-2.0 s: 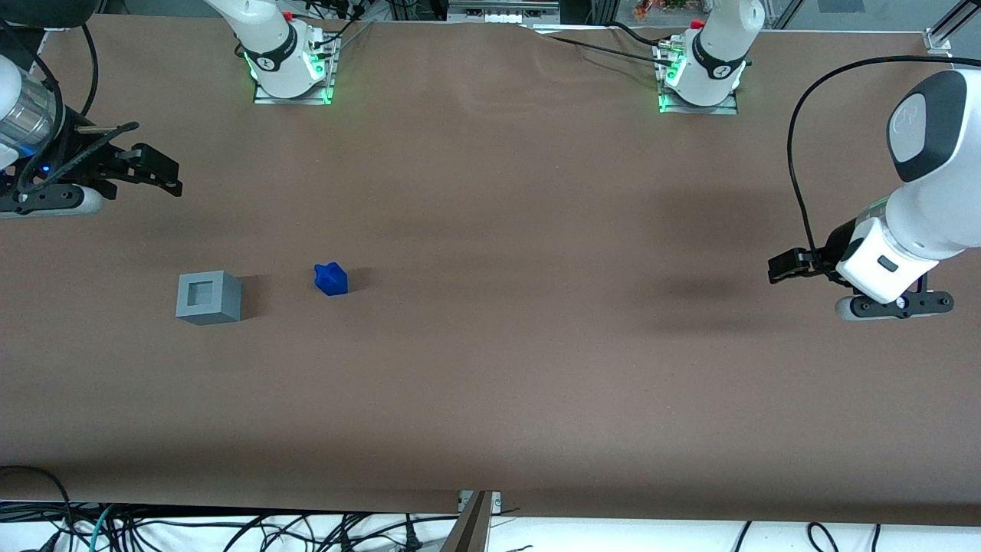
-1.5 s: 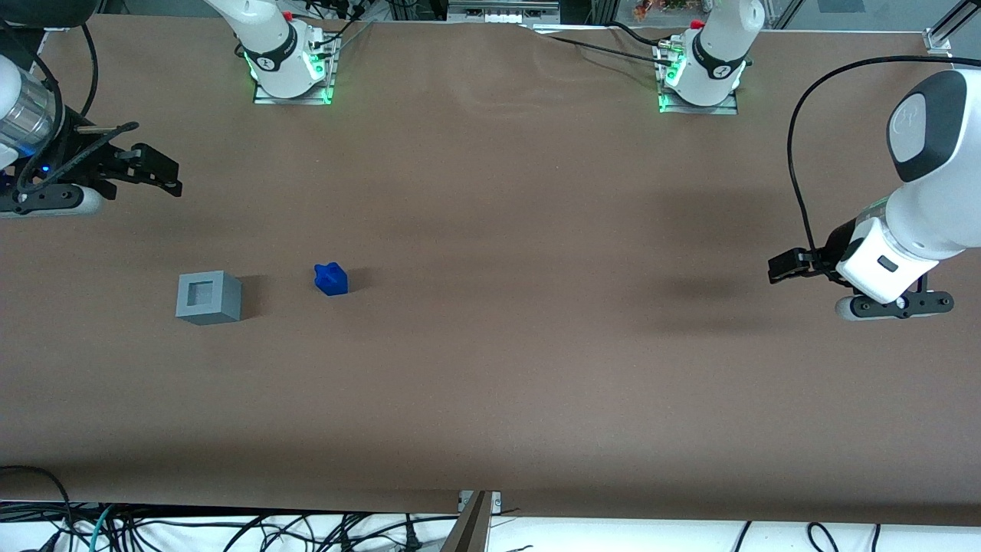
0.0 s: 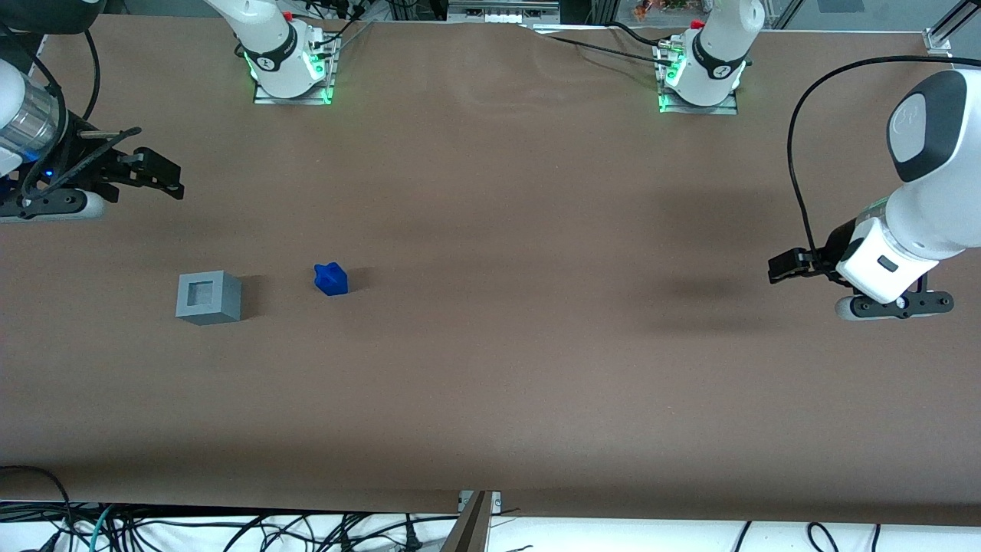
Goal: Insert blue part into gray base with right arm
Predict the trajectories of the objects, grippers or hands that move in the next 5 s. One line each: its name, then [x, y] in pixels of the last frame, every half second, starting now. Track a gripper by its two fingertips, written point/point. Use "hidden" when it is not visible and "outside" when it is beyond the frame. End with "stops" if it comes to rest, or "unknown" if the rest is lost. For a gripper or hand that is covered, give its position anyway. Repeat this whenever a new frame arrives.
gripper: [120, 197]/[179, 194] [120, 197]/[179, 194] [120, 197]/[179, 194] [120, 197]/[179, 194] [120, 197]/[179, 194] [120, 197]/[179, 194] [121, 198]/[180, 194] [131, 201]/[190, 197] [186, 213]/[242, 211] [242, 240]/[291, 236] [286, 269]/[329, 264]

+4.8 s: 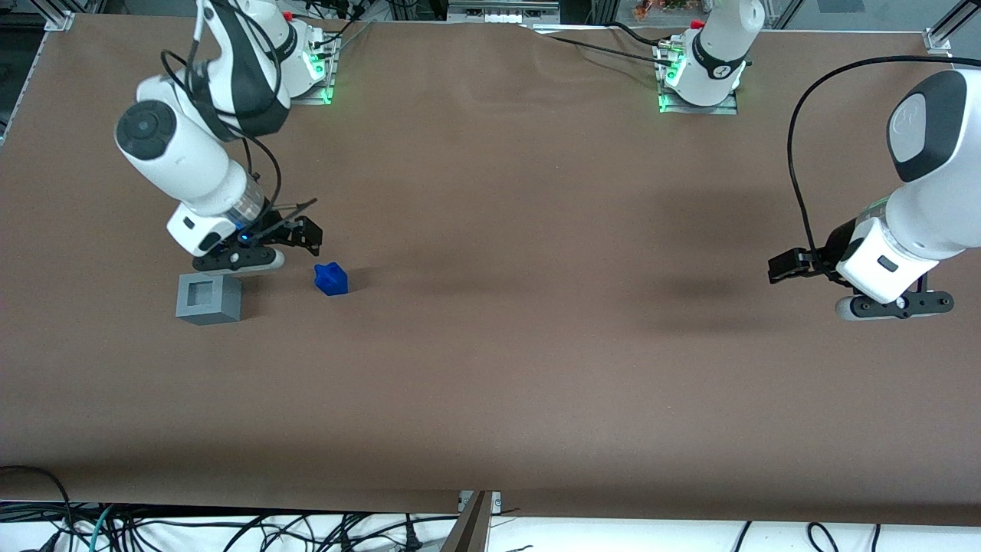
blue part: [331, 279] [331, 279] [331, 279] [331, 279] [332, 280] [333, 281] [331, 281] [262, 271] [206, 269] [192, 279] [193, 285]
gripper: [270, 258]/[316, 253] [296, 278]/[338, 272] [305, 282]/[346, 278] [312, 284]/[352, 281] [316, 285]/[348, 282] [321, 284]/[342, 282] [317, 285]/[339, 284] [258, 278]/[283, 275] [167, 268]/[193, 263] [177, 287]/[202, 282] [175, 290]/[199, 286]

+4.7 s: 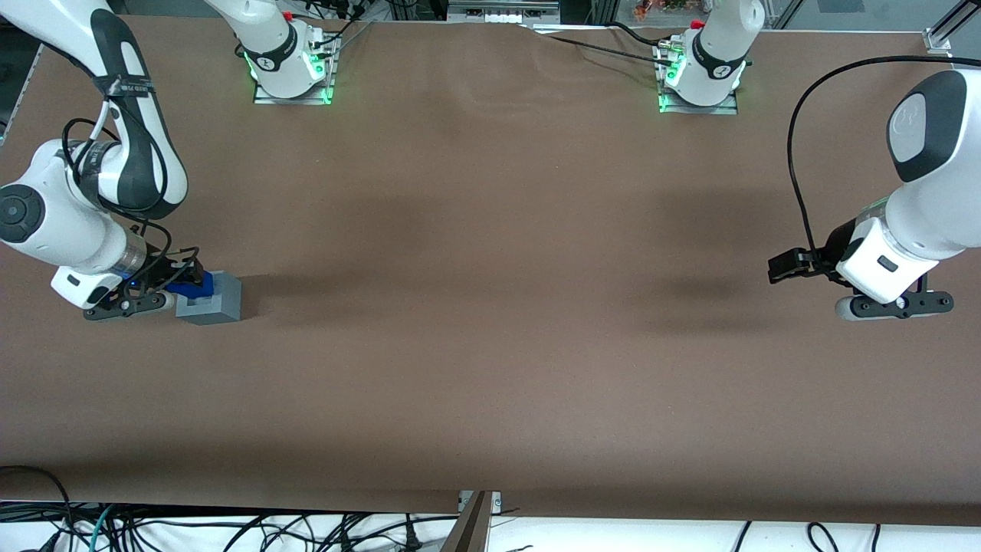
gripper: [175, 288]/[199, 284] [174, 291]/[199, 287] [174, 294]/[198, 290] [180, 297]/[203, 294] [179, 297]/[203, 295] [175, 299]/[209, 295] [159, 306]/[203, 300] [148, 278]/[198, 269] [141, 243]/[195, 235] [131, 231]/[186, 223] [121, 229]/[178, 220]

